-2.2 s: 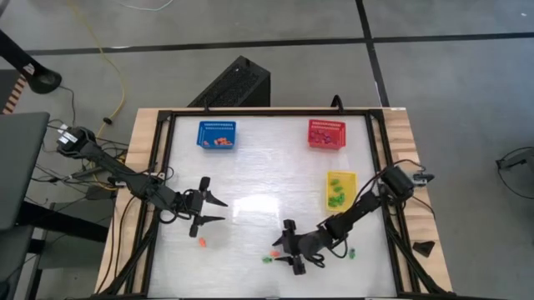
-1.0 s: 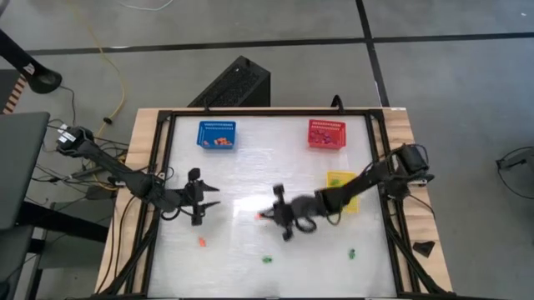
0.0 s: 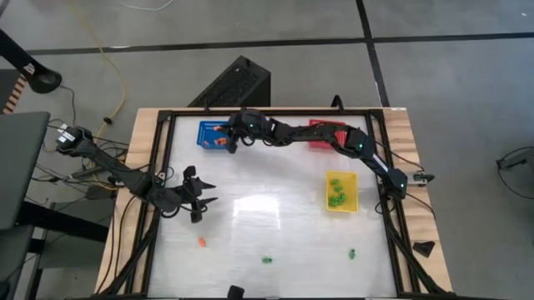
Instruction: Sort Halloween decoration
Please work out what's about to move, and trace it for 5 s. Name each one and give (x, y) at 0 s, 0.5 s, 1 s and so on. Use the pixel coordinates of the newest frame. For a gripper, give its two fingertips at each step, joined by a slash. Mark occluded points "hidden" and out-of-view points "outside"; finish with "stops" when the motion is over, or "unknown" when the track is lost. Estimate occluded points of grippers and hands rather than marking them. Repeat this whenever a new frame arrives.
small orange decoration: (217, 128) (212, 133) (208, 138) stops
small green decoration: (352, 253) (352, 253) (352, 253) (352, 253) (352, 253) (352, 253) (350, 257) (346, 264) (340, 267) hidden hidden
robot's right gripper: (220, 130)/(221, 127) (220, 133)/(226, 123) (287, 217)/(285, 204) (343, 274)/(352, 260) (349, 260)/(360, 249) (349, 261)/(358, 250) (347, 264)/(355, 255) (346, 264)/(346, 264) (332, 265)/(332, 265) (336, 269)/(342, 260) (338, 275)/(344, 267)

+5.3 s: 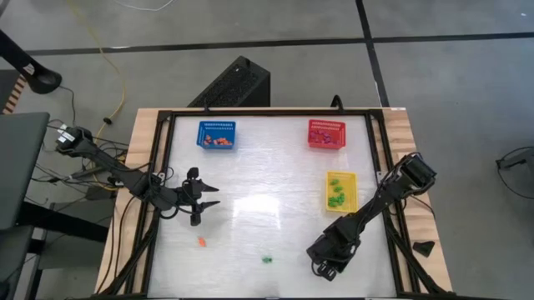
small orange decoration: (202, 242) (202, 242) (202, 242) (202, 242) (202, 242) (202, 242) (203, 242) (208, 229) (214, 214) hidden (209, 131)
robot's left gripper: (219, 190)/(220, 201) (219, 190)/(220, 201) (219, 190)/(220, 201) (219, 190)/(220, 201) (214, 218)/(210, 228) (207, 237)/(202, 246) (205, 237)/(201, 246) (202, 241)/(202, 241) (225, 191)/(226, 192) (218, 133)/(219, 134) (208, 125)/(213, 129)
robot's right gripper: (338, 274)/(341, 271) (316, 270)/(316, 268) (339, 209)/(340, 207) (340, 194)/(345, 185) (302, 202)/(306, 190) (281, 222)/(282, 209) (279, 217)/(281, 204) stops

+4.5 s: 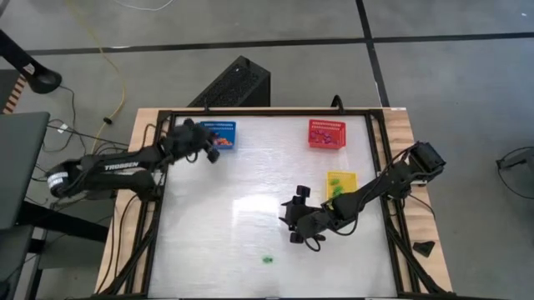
small green decoration: (267, 260) (267, 260) (267, 260) (267, 259) (267, 258) hidden hidden hidden (348, 196) stops
robot's left gripper: (219, 135)/(219, 135) (209, 125)/(213, 128) (226, 158)/(228, 163) (228, 186)/(228, 191) (227, 193)/(227, 197) (227, 192)/(227, 197) (227, 191)/(227, 195) (227, 190)/(227, 194) (221, 184)/(221, 188) (214, 177)/(214, 182) (211, 175)/(211, 179)
robot's right gripper: (279, 217)/(281, 204) (280, 217)/(282, 204) (273, 243)/(272, 229) (268, 266)/(266, 252) (266, 261)/(266, 252) (272, 248)/(271, 244) (319, 194)/(320, 191) (335, 186)/(339, 176) (312, 183)/(314, 169) (322, 168)/(323, 159) (328, 167)/(328, 167)

